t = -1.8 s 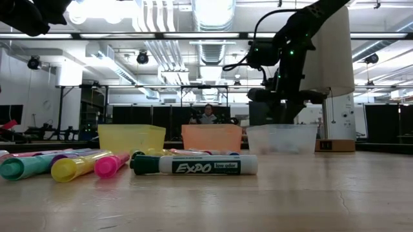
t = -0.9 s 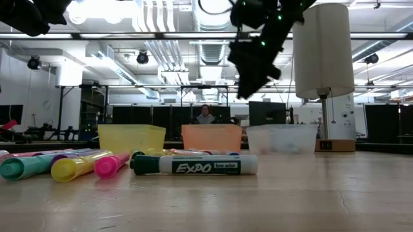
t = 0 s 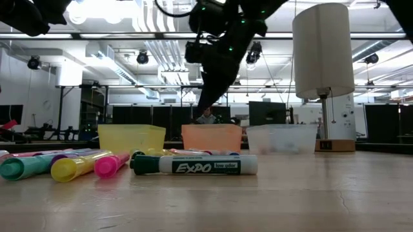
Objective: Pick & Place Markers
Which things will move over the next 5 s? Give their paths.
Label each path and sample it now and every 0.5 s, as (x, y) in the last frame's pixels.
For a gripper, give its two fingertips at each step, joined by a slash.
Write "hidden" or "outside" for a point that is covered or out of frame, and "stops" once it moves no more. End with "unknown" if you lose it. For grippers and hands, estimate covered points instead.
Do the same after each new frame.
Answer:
teal-capped marker: (210, 153) (210, 153) (210, 153) (210, 152) (217, 136) (234, 103) (253, 92) (271, 117) (271, 135) (271, 141) (271, 147)
purple-capped marker: (216, 154) (216, 154) (216, 154) (211, 154) (202, 155) stops
robot's right gripper: (198, 112)/(199, 113) (201, 138)/(200, 137) (203, 148)/(201, 146) (204, 156)/(203, 155) (217, 139)/(217, 138) (231, 94)/(231, 94) (255, 96)/(256, 96) (270, 120)/(271, 119) (280, 137)/(281, 137) (281, 141)/(283, 140) (267, 133)/(272, 130)

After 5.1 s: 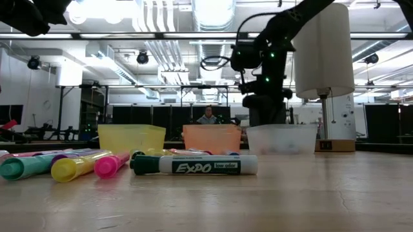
purple-capped marker: (199, 155) (199, 155) (199, 155) (199, 155) (199, 155) (199, 155) (199, 155) (199, 155) (193, 154) (218, 123) (253, 100)
blue highlighter: (219, 158) (219, 158) (219, 158) (219, 158) (219, 158) (219, 158) (219, 158) (219, 158) (272, 160) (350, 160) (409, 159)
red-capped marker: (200, 155) (200, 155) (200, 155) (200, 155) (200, 155) (200, 155) (201, 155) (204, 155) (254, 156) (289, 156) (290, 156)
slim green-capped marker: hidden hidden hidden hidden hidden hidden hidden hidden (272, 155) (295, 156) (296, 156)
robot's right gripper: (263, 129)/(267, 127) (232, 112)/(236, 113) (190, 97)/(196, 102) (178, 124)/(185, 127) (185, 145)/(192, 145) (184, 144)/(191, 145) (177, 147)/(191, 149) (184, 157)/(196, 157) (188, 153)/(189, 153) (209, 122)/(211, 122) (240, 100)/(241, 100)

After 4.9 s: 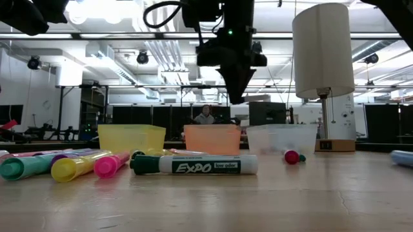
purple-capped marker: (250, 99) (268, 102) (275, 119) (277, 137) (277, 148) stops
robot's right gripper: (235, 102)/(236, 102) (259, 106)/(259, 105) (272, 122)/(273, 121) (276, 131)/(280, 128) (283, 108)/(288, 104) (258, 63)/(264, 68) (380, 66)/(389, 71) outside outside outside outside

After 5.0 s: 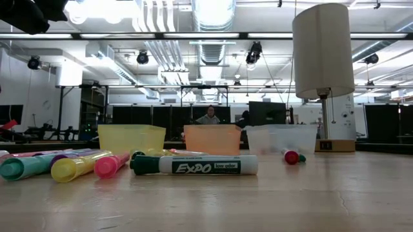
blue highlighter: hidden hidden hidden hidden hidden hidden hidden hidden hidden (329, 155) (310, 154)
red-capped marker: (290, 156) (290, 156) (290, 156) (290, 156) (290, 156) (290, 156) (290, 156) (290, 156) (290, 156) (290, 156) (271, 156)
robot's right gripper: outside outside outside outside outside outside outside outside outside (341, 125)/(339, 115) (289, 114)/(293, 110)

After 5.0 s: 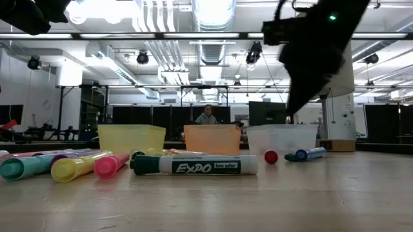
blue highlighter: (310, 154) (321, 154) (321, 154) (322, 154) (322, 154) (323, 154) (323, 154) (322, 154) (320, 154) (319, 154) (325, 154)
red-capped marker: (271, 156) (248, 155) (236, 155) (225, 155) (213, 155) (221, 155) (231, 155) (241, 155) (234, 155) (226, 155) (221, 155)
robot's right gripper: (289, 114)/(293, 110) (284, 115)/(295, 117) (333, 129)/(344, 127) (344, 137)/(354, 133) (320, 140)/(332, 138) (336, 143)/(344, 142) (345, 143)/(345, 143) (343, 140)/(338, 142) (343, 141)/(334, 141) (335, 142)/(314, 141) (343, 144)/(324, 143)

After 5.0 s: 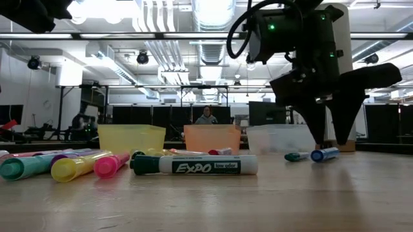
blue highlighter: (325, 154) (318, 154) (315, 143) (313, 132) (248, 72) (223, 70) (217, 95) (216, 126) (215, 139) (214, 146) (214, 148)
red-capped marker: (221, 155) (227, 155) (227, 155) (226, 155) (225, 155) (230, 155) (230, 155) (228, 155) stops
robot's right gripper: (343, 144)/(324, 143) (337, 151)/(320, 147) (343, 161)/(329, 159) (333, 146)/(330, 145) (252, 77)/(251, 77) (224, 75)/(224, 75) (210, 92)/(211, 92) (215, 132)/(216, 132) (217, 140)/(218, 139) (211, 132)/(216, 131) (213, 110)/(217, 111)

